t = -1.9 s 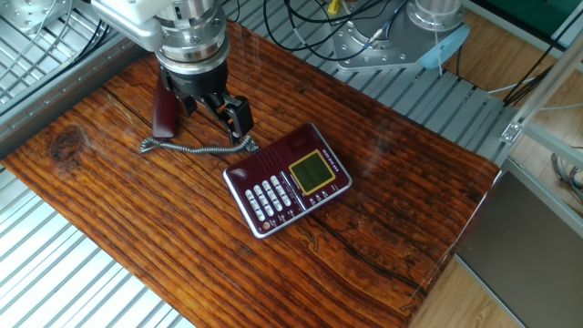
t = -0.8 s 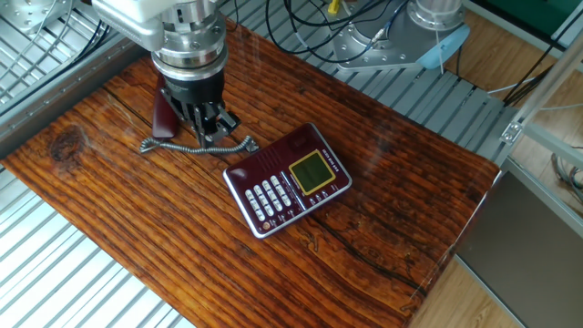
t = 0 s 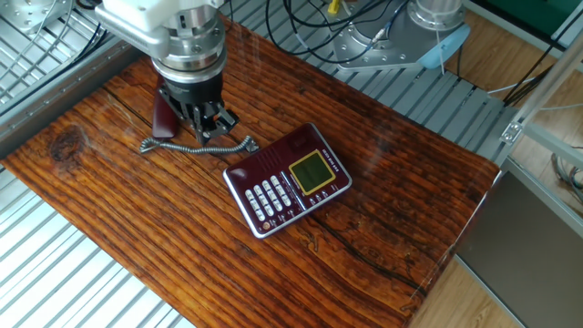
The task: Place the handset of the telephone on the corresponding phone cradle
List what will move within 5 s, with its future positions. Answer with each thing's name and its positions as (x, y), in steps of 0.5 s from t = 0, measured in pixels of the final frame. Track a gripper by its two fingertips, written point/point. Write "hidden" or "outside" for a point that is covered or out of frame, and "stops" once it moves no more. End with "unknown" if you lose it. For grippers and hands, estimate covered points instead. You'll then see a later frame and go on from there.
gripper: (203, 138)/(202, 137) (202, 137)/(201, 137) (202, 135)/(201, 134) (202, 135)/(202, 134) (197, 139)/(196, 139) (200, 144)/(199, 143) (201, 147)/(199, 146) (207, 141)/(207, 141) (219, 135)/(218, 135) (221, 133)/(207, 130) (185, 106)/(170, 104)

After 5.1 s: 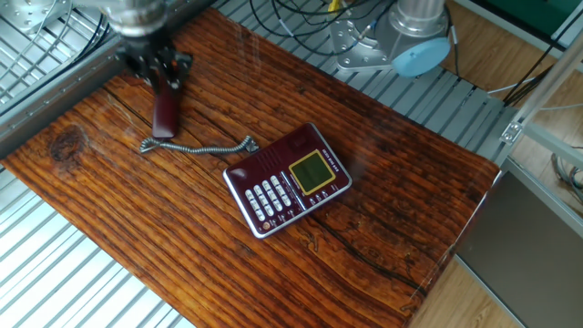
gripper: (175, 95)/(159, 93) (169, 81)/(146, 79) (160, 91)/(134, 89) (157, 78)/(131, 75) (168, 71)/(142, 69) (174, 69)/(146, 68) (181, 72)/(155, 70) (181, 77)/(156, 75) (180, 81)/(153, 80) stops

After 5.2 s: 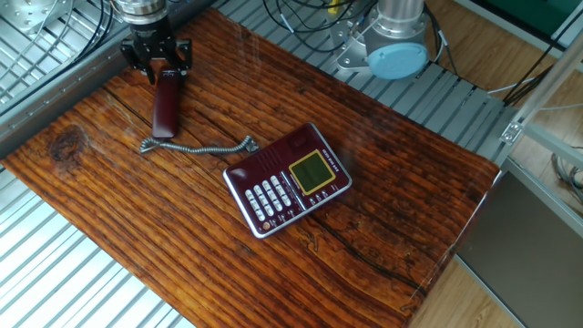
maroon telephone handset: (167, 101) (167, 101) (167, 101) (167, 101) (167, 101) (167, 101) (167, 101) (168, 99) (168, 99) (174, 103) (193, 96)
gripper: (182, 83)/(155, 83) (182, 84)/(156, 84) (182, 83)/(156, 85) (182, 82)/(157, 83) (181, 81)/(155, 83) (181, 83)/(155, 86) (182, 84)/(158, 87) (181, 83)/(164, 85) (178, 76)/(162, 77) (191, 87)/(177, 83) (210, 83)/(201, 77)

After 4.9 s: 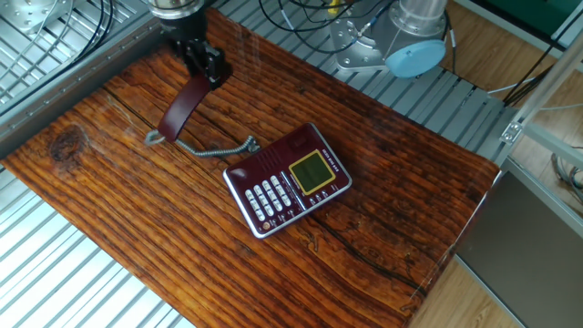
maroon telephone handset: (192, 97) (199, 92) (200, 90) (202, 87) (225, 98) (243, 116) (258, 133) (265, 139) (263, 138) (259, 135) (257, 134)
gripper: (208, 85)/(199, 79) (214, 81)/(207, 75) (217, 80)/(208, 74) (216, 73)/(207, 67) (242, 88)/(234, 80) (265, 114)/(258, 104) (277, 128)/(270, 118) (285, 132)/(279, 122) (281, 129)/(275, 121) (273, 126)/(268, 117) (273, 127)/(268, 117)

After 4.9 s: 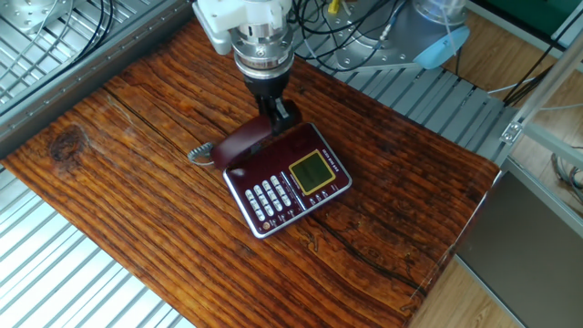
maroon telephone handset: (255, 132) (262, 144) (269, 150) stops
gripper: (273, 126)/(267, 116) (280, 137)/(275, 127) (286, 144)/(281, 134) (288, 143)/(283, 133) (290, 142)/(285, 132) stops

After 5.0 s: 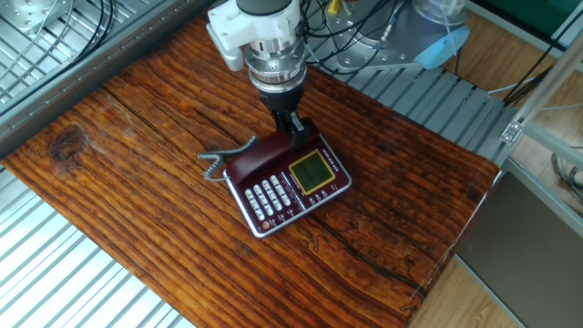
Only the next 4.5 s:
gripper: (293, 140)/(288, 131) (293, 140)/(287, 131) (292, 142)/(286, 132) (291, 143)/(285, 133) (290, 144)/(283, 133) (291, 146)/(282, 131) (292, 147)/(280, 129) (292, 148)/(278, 127) (292, 145)/(278, 125) (274, 129)/(269, 123)

